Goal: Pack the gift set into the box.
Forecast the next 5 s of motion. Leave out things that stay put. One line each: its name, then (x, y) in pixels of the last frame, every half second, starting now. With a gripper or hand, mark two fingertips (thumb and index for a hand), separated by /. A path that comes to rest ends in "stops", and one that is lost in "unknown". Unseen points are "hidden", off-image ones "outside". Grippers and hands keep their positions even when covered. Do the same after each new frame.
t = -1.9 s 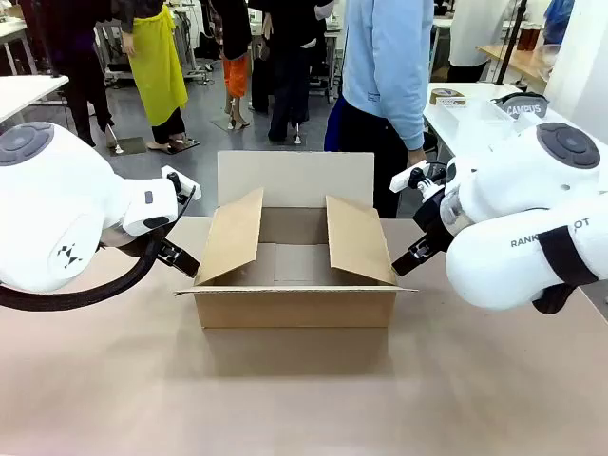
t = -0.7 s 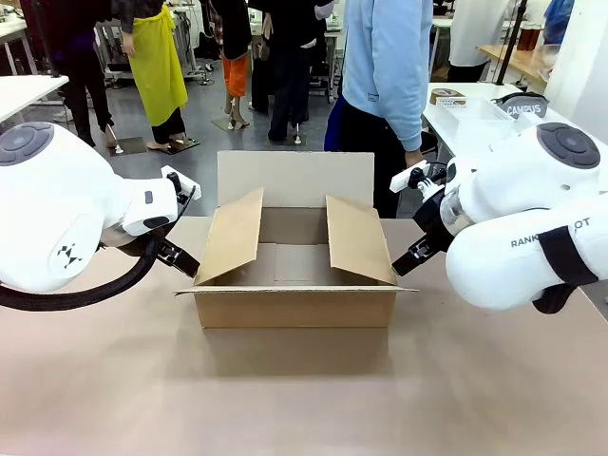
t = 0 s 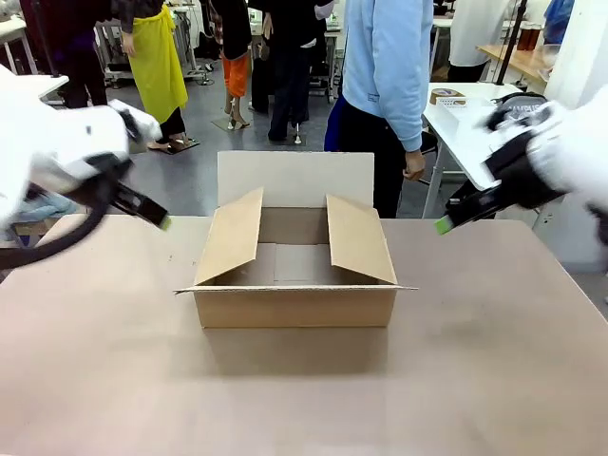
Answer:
grey zippered pencil case: (522, 106) (522, 106) (522, 106) (522, 106) (522, 106) (523, 68) hidden hidden hidden hidden hidden
hand on the left: (404, 174)/(414, 180) (404, 174)/(414, 180) (402, 174)/(413, 180) (395, 176)/(406, 182) (388, 177)/(398, 183) (395, 177)/(404, 183) (396, 176)/(405, 182) (394, 176)/(404, 181) (391, 176)/(401, 182) (388, 177)/(397, 182) (394, 177)/(404, 183)
hand on the right: outside outside (435, 95)/(433, 104) (476, 97)/(481, 98) (517, 95)/(529, 90) (510, 70)/(525, 63) (472, 87)/(485, 82) (457, 102)/(471, 102) (486, 113)/(503, 112) (524, 124)/(546, 120) (505, 116)/(524, 114)
robot's left gripper: (170, 232)/(134, 211) (8, 150)/outside outside outside (193, 221)/(164, 227) (192, 215)/(161, 222) (250, 228)/(206, 229) (260, 233)/(215, 231) (275, 229)/(226, 226) (275, 235)/(229, 231) (257, 231)/(210, 224)
robot's right gripper: (465, 221)/(433, 232) (579, 212)/(571, 177) outside outside (434, 192)/(411, 175) (407, 192)/(386, 187) (359, 177)/(353, 199) (383, 191)/(377, 213) (379, 185)/(373, 208) stops

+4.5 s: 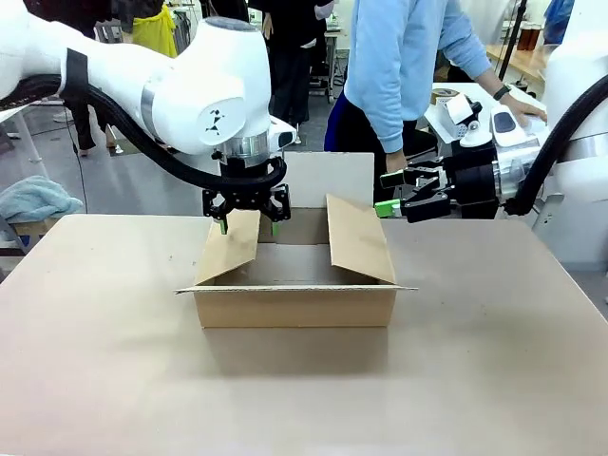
brown cardboard box: (295, 249) (286, 250) (277, 250) (272, 251) stops
white digital clock: (529, 126) hidden hidden hidden hidden hidden hidden (490, 121) hidden hidden hidden
hand on the left: (388, 177)/(397, 182) (394, 177)/(404, 183) (401, 177)/(410, 183) (403, 178)/(412, 183) (395, 178)/(405, 183) (374, 183)/(384, 190) (383, 182)/(393, 188) (393, 180)/(403, 187) outside outside outside
hand on the right: (524, 124)/(546, 120) (505, 116)/(524, 114) (486, 107)/(501, 108) (474, 104)/(486, 107) (504, 96)/(511, 102) (535, 139)/(551, 141) (511, 123)/(525, 128) (488, 108)/(499, 115) outside outside outside
robot's left gripper: (275, 235)/(229, 231) (257, 231)/(210, 224) (202, 216)/(150, 213) (167, 212)/(117, 219) (151, 225)/(108, 241) (148, 231)/(108, 250) stops
robot's right gripper: (379, 185)/(374, 209) (379, 185)/(374, 209) (379, 185)/(373, 209) (379, 185)/(373, 209) (379, 185)/(374, 209) (377, 186)/(372, 210) (329, 203)/(313, 227) (323, 202)/(282, 226) (311, 196)/(265, 216) (317, 214)/(269, 232) (337, 237)/(292, 251)

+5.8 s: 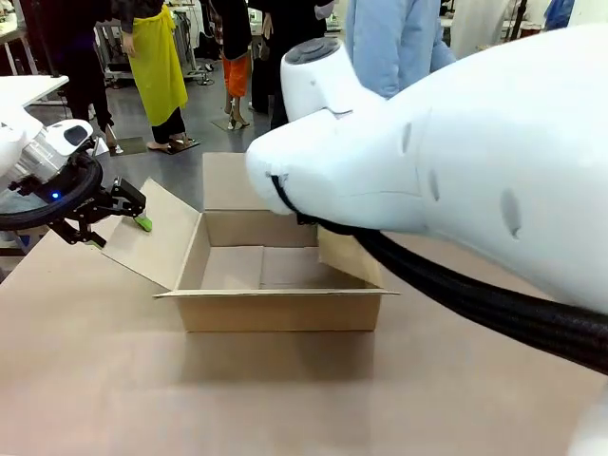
brown cardboard box: (276, 251) (287, 250) (294, 250) stops
white plastic basket: hidden hidden hidden (473, 117) (473, 116) (472, 114) (460, 110) (435, 122) (420, 135) (409, 139) (364, 131)
grey zippered pencil case: hidden hidden hidden (461, 111) hidden hidden (452, 97) (424, 110) (410, 123) (400, 124) (355, 111)
white digital clock: hidden hidden hidden hidden hidden hidden (469, 102) (444, 120) (432, 135) (423, 137) (383, 129)
hand on the left: outside outside outside (407, 162)/(418, 172) (473, 109)/(479, 120) (474, 101)/(477, 114) (449, 104)/(452, 115) (404, 113)/(409, 131) (376, 119)/(381, 143) (358, 119)/(359, 140) (302, 100)/(296, 119)
hand on the right: outside outside outside (470, 84)/(485, 82) (446, 85)/(459, 87) (445, 82)/(458, 85) (446, 84)/(462, 85) (450, 97)/(466, 103) (447, 109)/(461, 118) (446, 113)/(458, 123) (422, 106)/(432, 117)
robot's right gripper: (361, 224)/(317, 232) (411, 209)/(364, 216) (445, 213)/(395, 214) (477, 246)/(427, 237) stops

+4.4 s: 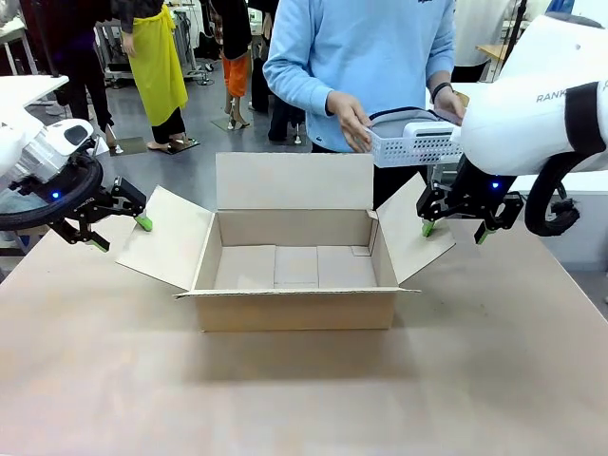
white plastic basket: (418, 141) (373, 133) (328, 125) (304, 185) (296, 254) (294, 260) stops
grey zippered pencil case: (409, 126) (364, 114) (320, 101) (298, 163) (293, 239) (292, 249) stops
white digital clock: (431, 139) (391, 130) (351, 122) (328, 184) (318, 260) (315, 270) stops
hand on the left: (370, 123)/(371, 144) (313, 104)/(308, 123) (257, 85)/(246, 102) (234, 150)/(220, 169) (238, 228)/(219, 254) (244, 204)/(224, 227) (244, 155)/(237, 167) outside outside outside outside
hand on the right: (450, 114)/(463, 124) (427, 107)/(437, 119) (403, 101)/(412, 113) (381, 160)/(390, 175) (367, 230)/(375, 250) (369, 214)/(374, 234) (376, 173)/(379, 189) (358, 166)/(363, 179) (371, 197)/(376, 211) (370, 192)/(375, 206) (379, 176)/(379, 192)
robot's left gripper: (150, 229)/(109, 247) (150, 229)/(109, 247) (150, 229)/(109, 247) (150, 229)/(109, 247) (150, 229)/(109, 247) (150, 229)/(109, 247) (152, 231)/(112, 248) (40, 182)/(50, 216) outside/(6, 205) outside/(11, 199) outside/(10, 200)
robot's right gripper: (475, 242)/(425, 233) (475, 242)/(425, 233) (475, 242)/(425, 233) (475, 242)/(425, 233) (475, 242)/(425, 233) (475, 242)/(425, 233) (464, 236)/(416, 227) (498, 179)/(487, 144) (532, 196)/(544, 152) (527, 184)/(535, 142) (529, 185)/(538, 142)

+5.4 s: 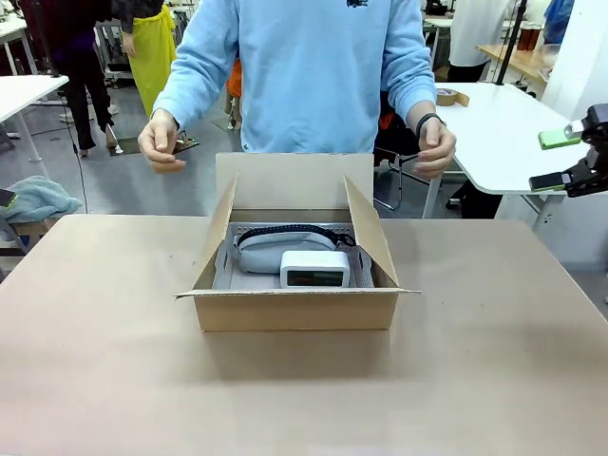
brown cardboard box: (295, 250) (295, 250) (296, 263) (296, 272) (296, 272) (306, 287) stops
hand on the left: (162, 146)/(183, 165) (220, 219)/(238, 237) (209, 236)/(214, 259) (247, 265)/(234, 303) (263, 267)/(258, 313) (255, 227)/(229, 266) (260, 226)/(232, 258) (266, 224)/(235, 250) stops
hand on the right: (432, 142)/(415, 168) (372, 209)/(363, 227) (359, 216)/(377, 234) (352, 221)/(359, 213) (320, 219)/(337, 218) (351, 262)/(376, 276) (347, 247)/(372, 265) (344, 232)/(368, 254) stops

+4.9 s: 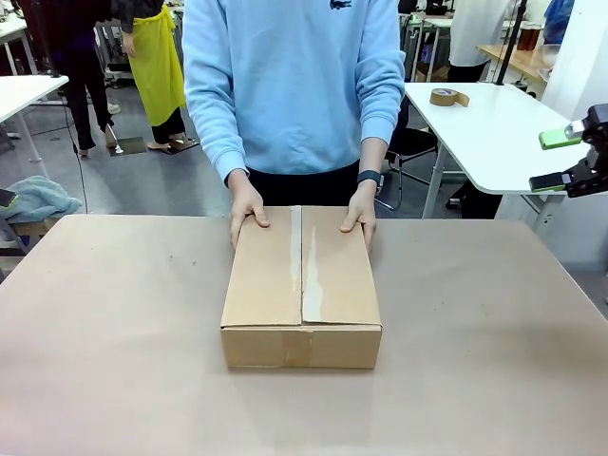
hand on the left: (267, 225)/(236, 249) (267, 225)/(236, 249) (267, 225)/(236, 249) (267, 225)/(236, 249) (267, 225)/(236, 249) (267, 225)/(236, 248) (266, 222)/(236, 243) (264, 220)/(236, 238) (290, 202)/(266, 218) (332, 187)/(312, 199) (376, 162)/(359, 169)
hand on the right: (344, 230)/(369, 252) (344, 230)/(369, 252) (344, 230)/(369, 252) (344, 230)/(369, 252) (344, 230)/(369, 252) (344, 229)/(368, 251) (344, 227)/(368, 245) (345, 224)/(367, 239) (367, 185)/(386, 194) (402, 135)/(421, 137) (430, 92)/(448, 89)
robot's left gripper: outside/(10, 200) outside/(37, 208) (110, 288)/(144, 278) (207, 270)/(227, 239) (234, 270)/(251, 233) (270, 282)/(275, 242) (274, 286)/(275, 251) stops
robot's right gripper: (530, 185)/(538, 142) (506, 189)/(517, 154) (401, 230)/(410, 226) (352, 235)/(364, 262) (344, 232)/(353, 266) (328, 245)/(334, 282) (327, 254)/(332, 287) stops

